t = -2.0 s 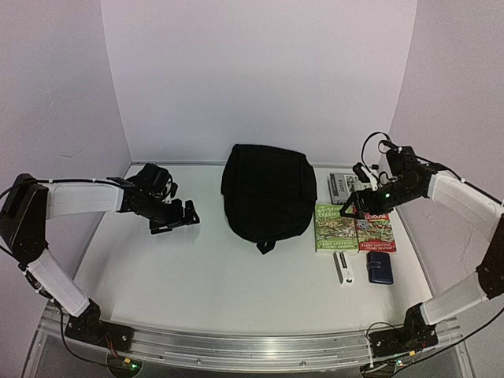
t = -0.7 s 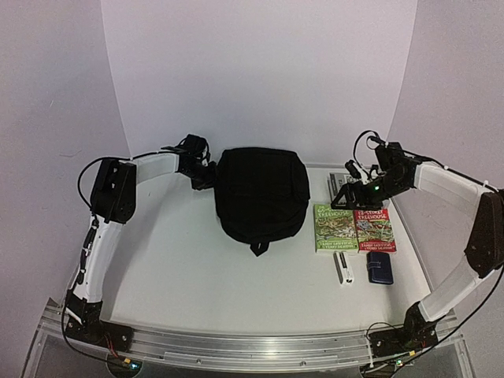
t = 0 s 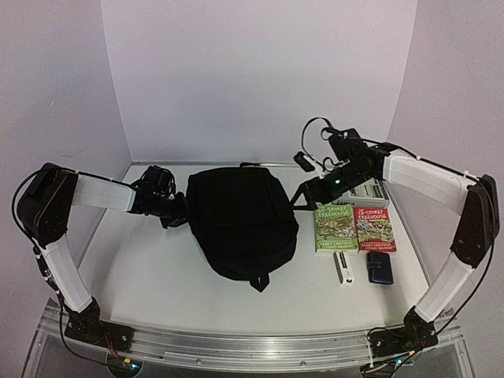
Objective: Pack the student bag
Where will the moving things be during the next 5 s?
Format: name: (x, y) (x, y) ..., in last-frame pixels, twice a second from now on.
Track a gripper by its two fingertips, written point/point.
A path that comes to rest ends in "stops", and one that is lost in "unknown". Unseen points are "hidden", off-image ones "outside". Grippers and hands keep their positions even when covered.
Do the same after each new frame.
black backpack: (242, 223) (242, 223) (242, 223) (242, 223) (242, 223) (241, 223) (233, 220) (228, 218) (228, 219) (225, 220) (218, 221)
left gripper: (192, 213)/(190, 218) (190, 210)/(186, 223) (189, 209)/(187, 224) (189, 208)/(187, 224) (190, 211)/(188, 224) (191, 216)/(189, 221) (183, 214)/(181, 218) (181, 216)/(180, 226) (184, 222)/(182, 239) (182, 232)/(180, 240) (171, 234)/(169, 238)
right gripper: (290, 205)/(295, 209) (224, 225)/(235, 230) (214, 229)/(226, 235) (208, 230)/(221, 238) (209, 231)/(223, 239) (215, 234)/(228, 243) (225, 246)/(244, 255) (224, 252)/(244, 258) (214, 251)/(235, 257) (220, 259)/(240, 266) (236, 259)/(249, 264)

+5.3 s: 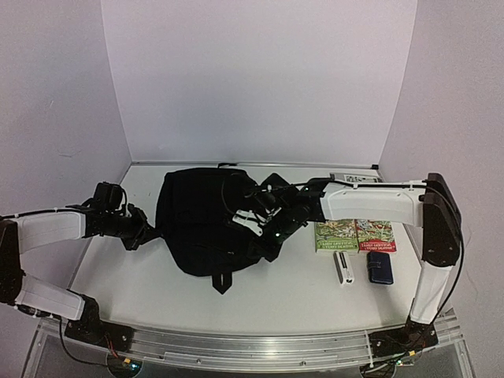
black backpack: (213, 221) (210, 223) (207, 225) (202, 228) (207, 228) (213, 228) (217, 230) (220, 232) stops
left gripper: (161, 232)/(160, 235) (169, 227)/(158, 240) (171, 234)/(160, 253) (160, 248)/(157, 258) (157, 242)/(155, 246) (161, 234)/(159, 239) (167, 230)/(163, 236) (180, 232)/(174, 240) (217, 256)/(200, 271) (223, 262)/(199, 281) (221, 258)/(198, 279)
right gripper: (249, 254)/(255, 258) (237, 258)/(247, 262) (220, 263)/(232, 266) (231, 262)/(237, 266) (244, 266)/(248, 271) (243, 270)/(248, 274) (243, 264)/(248, 268) (243, 260)/(249, 262) (245, 259)/(251, 261) (249, 258)/(256, 261) (261, 242)/(266, 246)

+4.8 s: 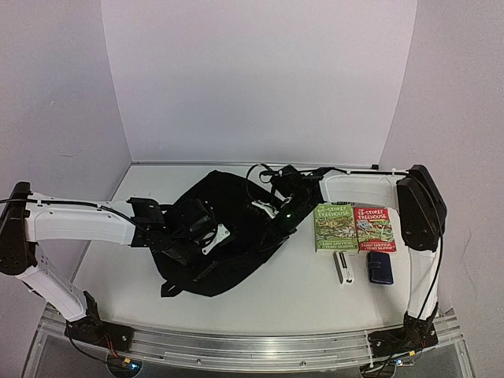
black backpack: (220, 234) (222, 232) (222, 231) (224, 230) (226, 228) (227, 227) (227, 227) (227, 230) stops
left gripper: (220, 260)/(194, 281) (222, 256)/(200, 277) (225, 255)/(204, 277) (222, 257)/(205, 277) (202, 252)/(192, 267) (188, 249)/(182, 261) (184, 254)/(180, 265) (188, 262)/(185, 274) (186, 271)/(183, 279) (184, 276)/(180, 281) (184, 276)/(180, 281)
right gripper: (255, 248)/(261, 252) (264, 238)/(269, 241) (266, 236)/(272, 239) (273, 227)/(280, 232) (269, 209)/(281, 218) (257, 211)/(272, 221) (229, 252)/(243, 259) (221, 266)/(236, 273) (219, 270)/(235, 277) (226, 269)/(239, 275) (234, 246)/(239, 250)

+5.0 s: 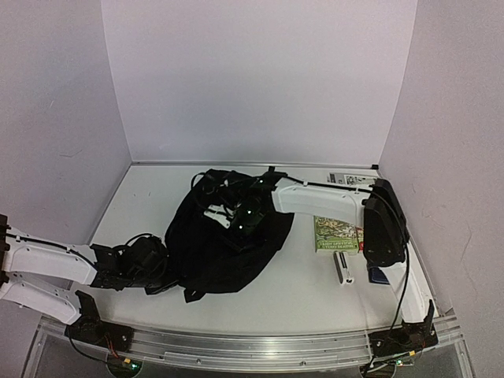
black backpack: (227, 232) (228, 232) (232, 229) (236, 229) (237, 229) (237, 229) (240, 228) (239, 230) (233, 234) (231, 232) (230, 232)
left gripper: (184, 276)/(180, 281) (183, 276)/(180, 281) (190, 276)/(186, 282) (196, 276)/(192, 282) (199, 264)/(196, 274) (193, 235)/(190, 243) (201, 220)/(198, 225) (208, 208)/(204, 212) (195, 204)/(193, 209) (190, 209)/(187, 214) (187, 202)/(173, 217)
right gripper: (234, 246)/(239, 250) (250, 207)/(255, 210) (265, 203)/(270, 206) (272, 189)/(277, 193) (273, 173)/(277, 178) (279, 198)/(284, 203) (286, 203)/(291, 207) (285, 200)/(290, 204) (281, 192)/(286, 197) (272, 208)/(277, 212) (269, 196)/(281, 205)

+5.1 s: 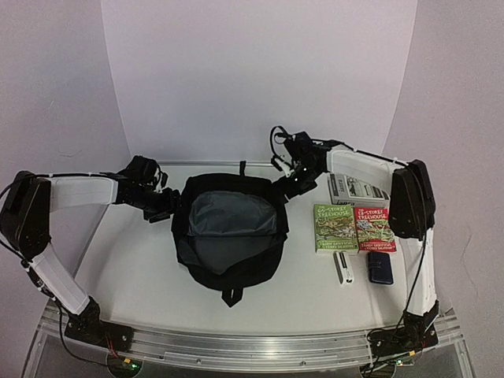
grey ianra book: (358, 189) (358, 189) (358, 189) (358, 189) (347, 189) (328, 189) (314, 188) (308, 186) (312, 168) (306, 155) (287, 156)
left gripper: (187, 200)/(169, 217) (185, 193)/(163, 205) (198, 193)/(173, 202) (212, 194)/(185, 203) (224, 185)/(198, 193) (257, 180)/(233, 188) (277, 187)/(255, 193) (277, 197)/(258, 202) (271, 180)/(248, 188) (264, 176)/(245, 186) (262, 166)/(256, 175)
right gripper: (269, 192)/(282, 203) (305, 182)/(313, 189) (344, 177)/(349, 180) (363, 184)/(376, 188) (355, 188)/(373, 193) (339, 189)/(356, 194) (331, 186)/(344, 190) (333, 178)/(337, 182) (337, 150)/(340, 153) (335, 137)/(338, 140) (322, 135)/(324, 139)

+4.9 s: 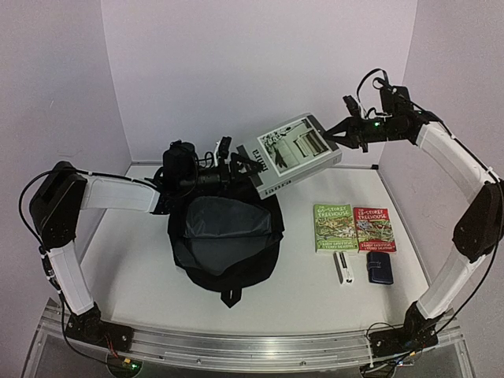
black backpack: (226, 233) (226, 233) (226, 233) (226, 233) (226, 233) (226, 232) (227, 228) (231, 217) (233, 215) (227, 220) (220, 222)
grey ianra book: (288, 155) (283, 161) (252, 164) (182, 172) (147, 189) (136, 200) (132, 208) (156, 224) (193, 234) (196, 224) (203, 213)
left gripper: (263, 166)/(257, 176) (256, 167)/(252, 172) (229, 174)/(226, 179) (166, 185)/(163, 191) (136, 202)/(134, 208) (126, 213)/(124, 219) (119, 221)/(117, 227) (138, 235)/(134, 240) (173, 240)/(169, 245) (181, 232)/(177, 238) (196, 218)/(192, 225)
right gripper: (323, 134)/(325, 138) (318, 141)/(320, 145) (309, 142)/(322, 154) (255, 203)/(269, 212) (230, 234)/(244, 241) (226, 242)/(240, 248) (229, 229)/(240, 235) (234, 196)/(239, 200) (235, 192)/(241, 195) (227, 196)/(232, 200) (220, 199)/(226, 204)

